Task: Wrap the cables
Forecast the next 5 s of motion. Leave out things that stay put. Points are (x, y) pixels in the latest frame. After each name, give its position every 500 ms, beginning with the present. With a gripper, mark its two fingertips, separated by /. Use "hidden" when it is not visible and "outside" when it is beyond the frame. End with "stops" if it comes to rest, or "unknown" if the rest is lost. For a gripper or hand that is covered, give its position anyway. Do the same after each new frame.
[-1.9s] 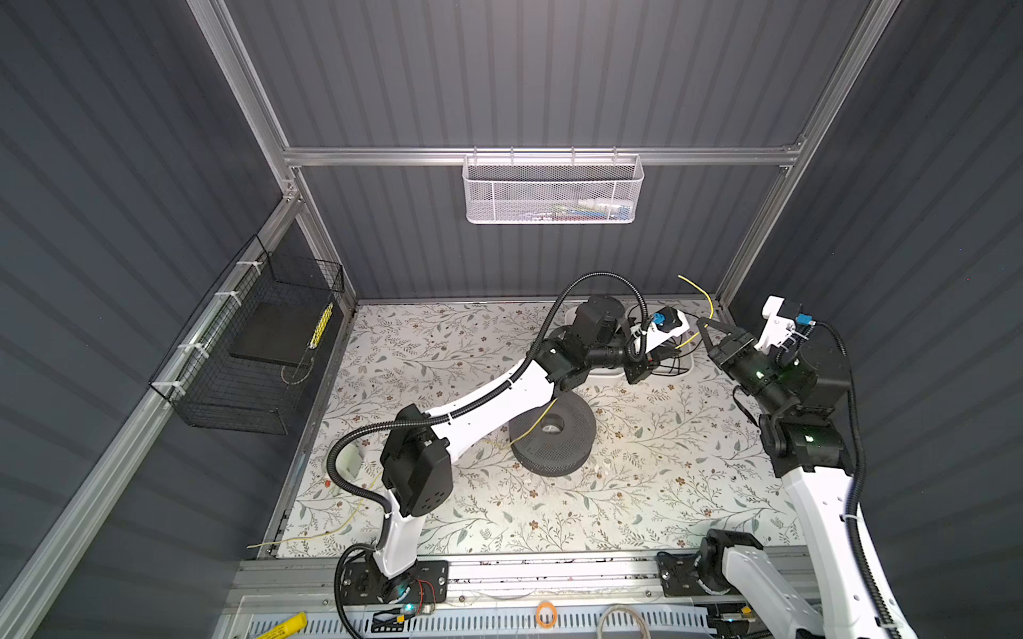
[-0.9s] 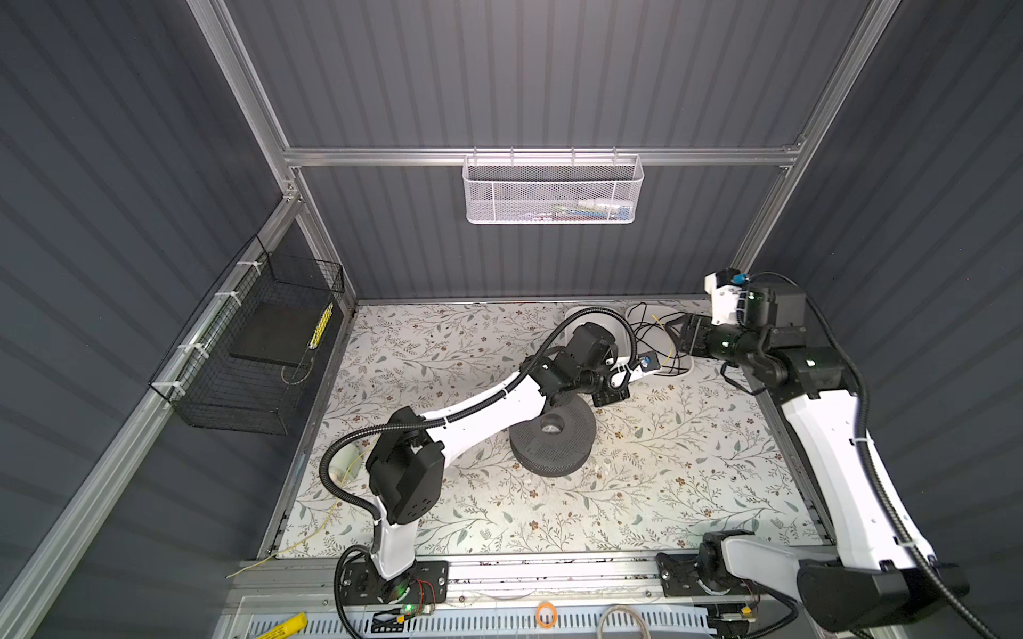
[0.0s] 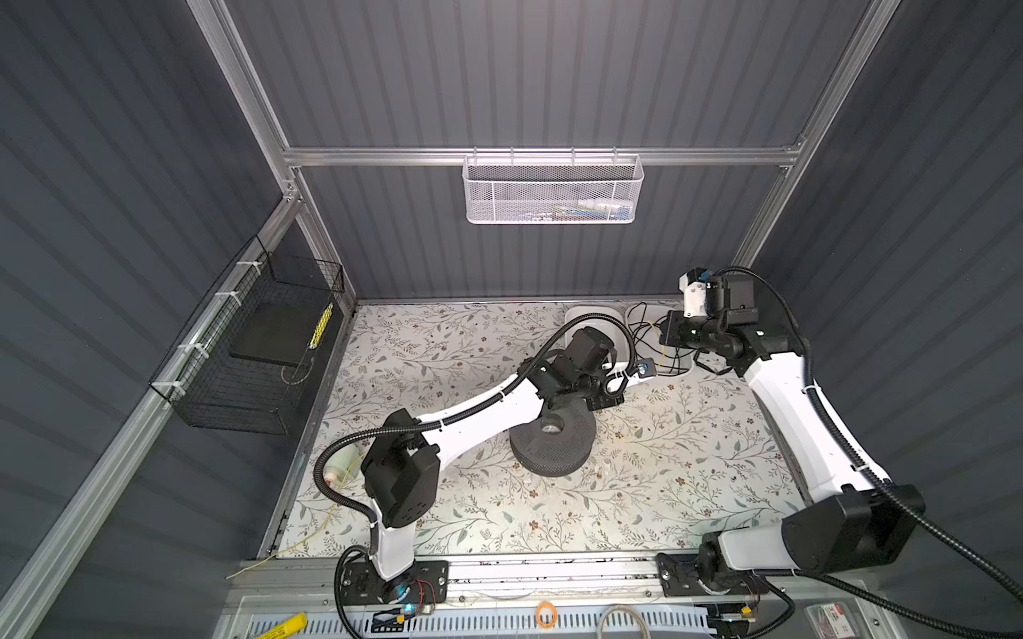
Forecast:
yellow cable: (488, 425) (488, 425) (488, 425) (490, 429) (492, 429) (497, 426) (509, 425) (521, 425) (528, 422) (531, 417) (537, 403)
robot's left gripper: (625, 382)/(626, 383) (622, 384)/(622, 385) (621, 382)/(622, 383) (625, 379)/(626, 380) (633, 385)/(633, 385) (644, 374)/(645, 375) (634, 368)/(648, 390) (542, 372)/(571, 401) (514, 419)/(536, 435) (528, 422)/(532, 425) (548, 402)/(548, 403)
robot's right gripper: (660, 323)/(660, 323) (646, 323)/(662, 324) (652, 330)/(652, 330) (673, 323)/(673, 323) (691, 307)/(700, 318) (654, 346)/(661, 354) (656, 347)/(657, 347) (671, 321)/(671, 321) (675, 309)/(675, 309) stops

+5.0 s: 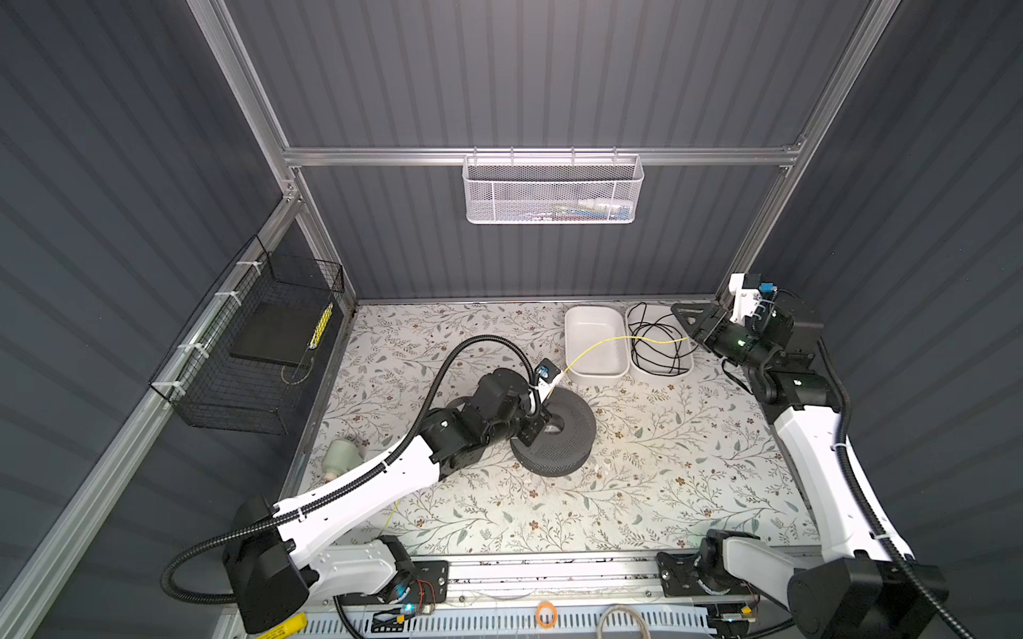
yellow cable: (537, 403) (579, 357) (603, 325) (611, 322) (598, 349) (591, 377) (616, 361) (627, 354) (628, 351) (633, 309) (635, 283)
robot's left gripper: (548, 402)/(548, 403) (588, 366)/(589, 366) (605, 326)/(606, 327) (616, 319)/(617, 320) (617, 320)/(618, 321) (562, 312)/(600, 333) (504, 406)/(536, 426) (512, 459)/(525, 468) (534, 439)/(535, 439) (582, 391)/(583, 392) (592, 379)/(593, 379)
robot's right gripper: (671, 308)/(679, 313) (685, 318)/(702, 323) (621, 366)/(634, 359) (596, 373)/(608, 366) (598, 366)/(600, 365) (609, 359)/(609, 359) (644, 334)/(645, 334) (658, 334)/(659, 334) (661, 336)/(676, 336) (653, 364)/(669, 361) (618, 387)/(632, 380)

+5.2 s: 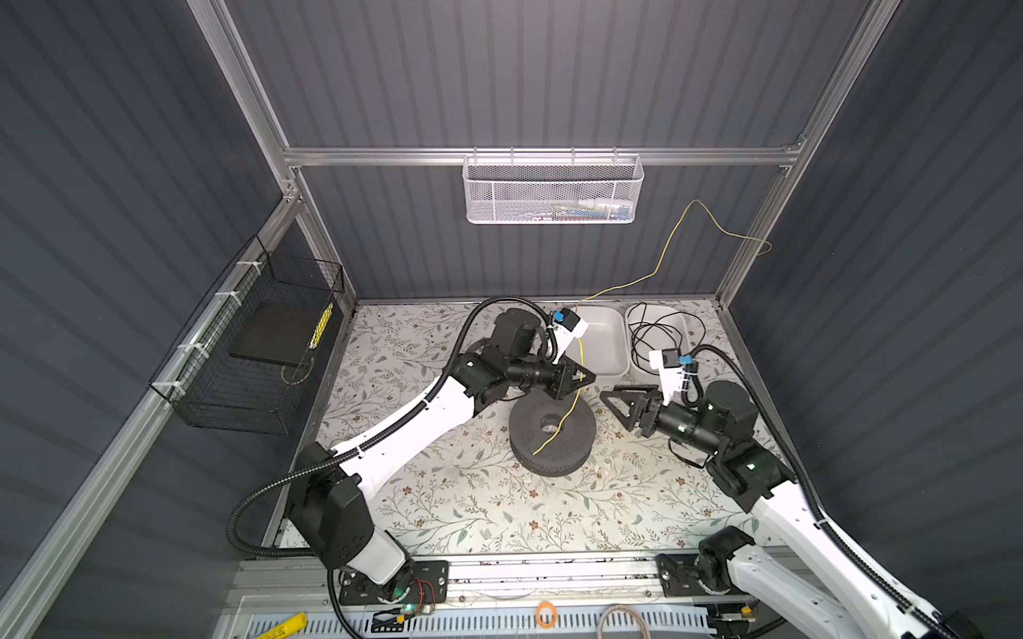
yellow cable: (633, 283) (630, 270) (627, 272) (615, 291) (630, 299) (620, 307) (620, 307) (620, 304) (622, 286) stops
dark grey spool: (553, 430) (553, 430) (553, 430) (553, 430) (553, 430) (558, 428) (559, 428) (561, 423) (521, 396) stops
robot's left gripper: (594, 378)/(595, 379) (600, 365)/(601, 365) (598, 367)/(598, 367) (562, 366)/(592, 383) (498, 423)/(519, 418) (518, 425)/(529, 418) (525, 424)/(532, 418) (531, 415)/(532, 414) (516, 389)/(517, 389) (522, 400)/(524, 400) (524, 394)/(533, 395)
robot's right gripper: (603, 396)/(614, 388) (563, 414)/(571, 407) (564, 405)/(568, 402) (572, 402)/(572, 402) (588, 396)/(588, 396) (586, 401)/(586, 401) (586, 400)/(586, 400) (588, 396)/(588, 396) (597, 373)/(597, 373) stops

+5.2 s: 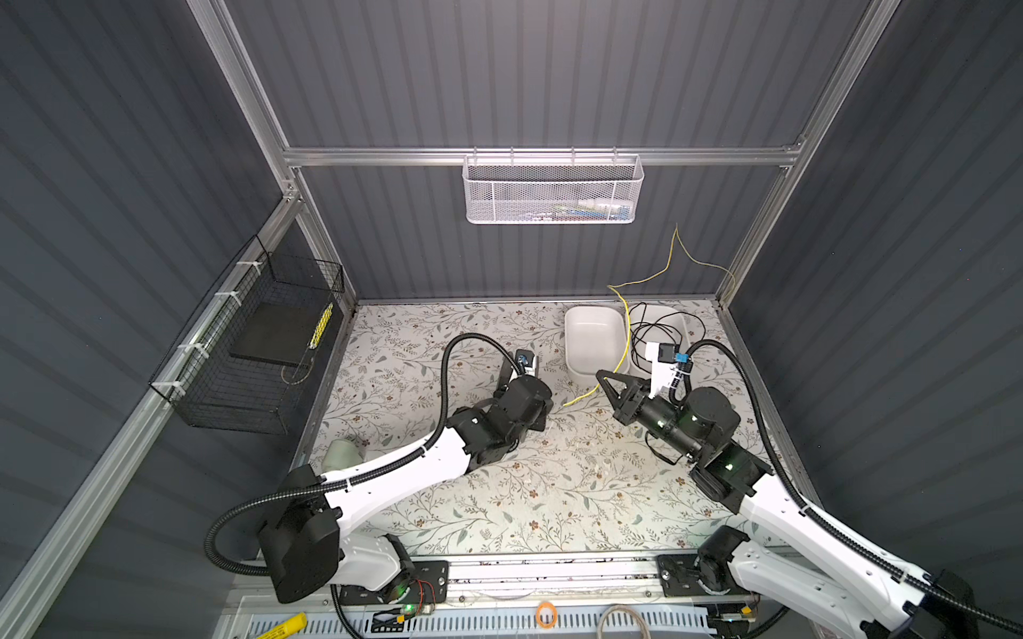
yellow cable: (622, 286) (602, 293) (583, 301) (573, 304) (567, 304) (563, 304) (563, 304) (554, 303) (543, 302) stops
dark grey spool: (519, 399) (517, 400) (514, 401) (513, 401) (513, 402) (515, 404) (516, 407) (505, 414) (488, 421) (484, 418) (481, 415)
robot's left gripper: (523, 391)/(541, 394) (487, 365)/(514, 368) (496, 383)/(517, 384) (495, 386)/(515, 389) (500, 394)/(513, 396) (502, 387)/(509, 389) (504, 386)/(508, 387) (486, 392)/(489, 393) (474, 392)/(476, 393) stops
robot's right gripper: (599, 373)/(599, 373) (565, 367)/(566, 367) (521, 374)/(522, 374) (512, 376)/(512, 376) (506, 374)/(506, 374) (504, 369)/(504, 369) (503, 367)/(503, 367) (511, 365)/(521, 362) (575, 321)/(591, 330) (563, 299)/(578, 310) (567, 296)/(572, 301)

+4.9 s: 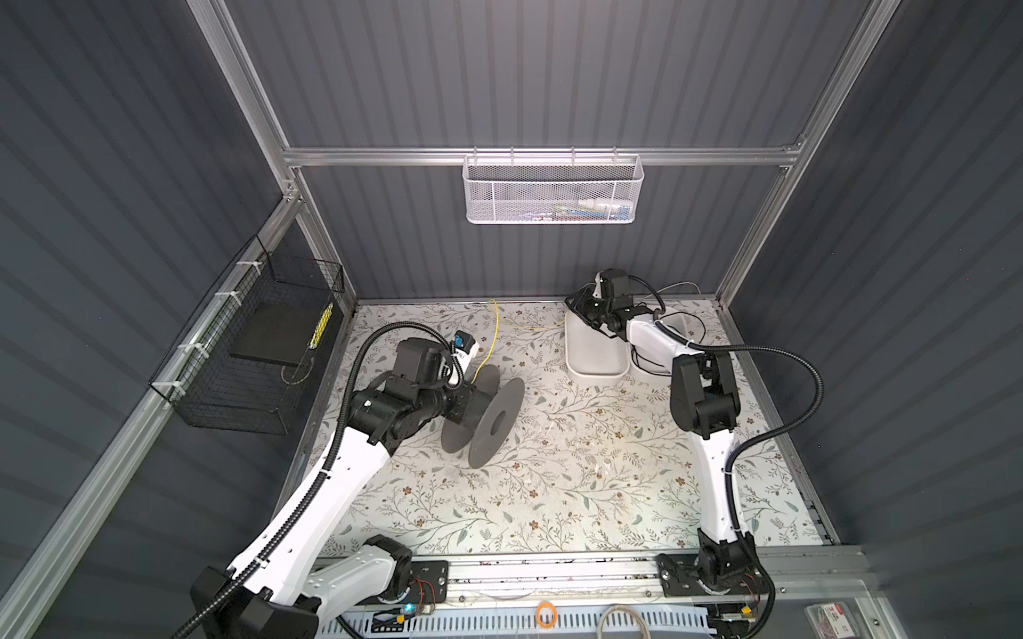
yellow cable: (543, 302) (543, 299) (552, 304) (573, 318) (595, 332) (595, 382) (620, 349) (652, 271) (640, 237) (629, 204) (626, 210)
dark grey spool: (481, 415) (480, 415) (482, 402) (494, 371) (505, 340) (503, 276) (511, 275) (524, 315) (520, 347) (516, 379) (523, 399)
robot's left gripper: (471, 387)/(473, 388) (467, 385)/(470, 386) (465, 382)/(468, 384) (474, 374)/(476, 375) (475, 311)/(477, 312) (473, 248)/(476, 248) (491, 272)/(494, 272) (503, 297)/(506, 297) (501, 327)/(503, 327) (513, 363)/(515, 364) (509, 392)/(511, 393)
robot's right gripper: (566, 298)/(574, 305) (567, 294)/(567, 294) (617, 259)/(617, 259) (679, 253)/(679, 253) (665, 329)/(665, 329) (618, 365)/(619, 365) (610, 376)/(610, 376) (578, 356)/(579, 356) (554, 307)/(554, 307) (559, 260)/(559, 260) (608, 257)/(609, 257)

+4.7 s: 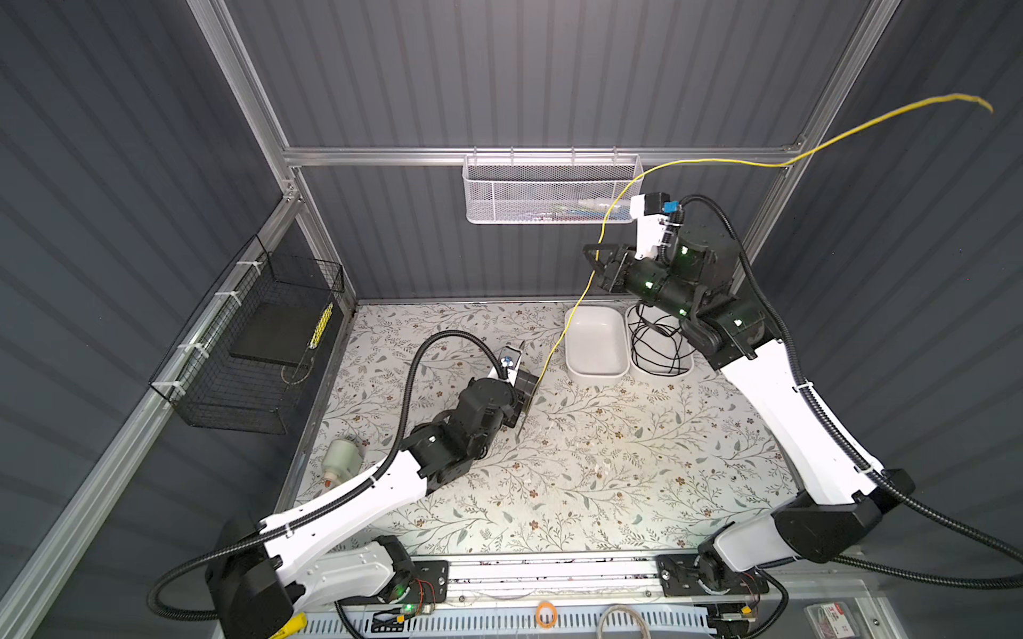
yellow cable: (625, 190) (627, 224) (633, 250) (658, 247) (677, 251) (673, 308) (650, 324) (652, 311) (596, 307) (602, 292) (601, 295)
dark grey spool: (515, 391) (528, 405) (537, 420) (532, 434) (537, 414) (549, 363) (558, 304) (530, 302) (518, 323) (528, 377) (532, 405)
robot's left gripper: (507, 374)/(509, 375) (512, 402)/(514, 404) (516, 425)/(519, 426) (511, 428)/(513, 429) (508, 415)/(510, 417) (520, 353)/(523, 355) (521, 280)/(524, 280) (504, 279)/(507, 278) (507, 300)/(510, 300) (534, 357)/(536, 358) (536, 381)/(538, 383)
robot's right gripper: (584, 251)/(585, 251) (614, 263)/(614, 264) (621, 252)/(622, 254) (641, 247)/(641, 247) (646, 254)/(646, 254) (626, 315)/(627, 315) (590, 349)/(590, 350) (568, 367)/(568, 367) (560, 370)/(560, 370) (578, 330)/(578, 330) (580, 326)/(580, 326)

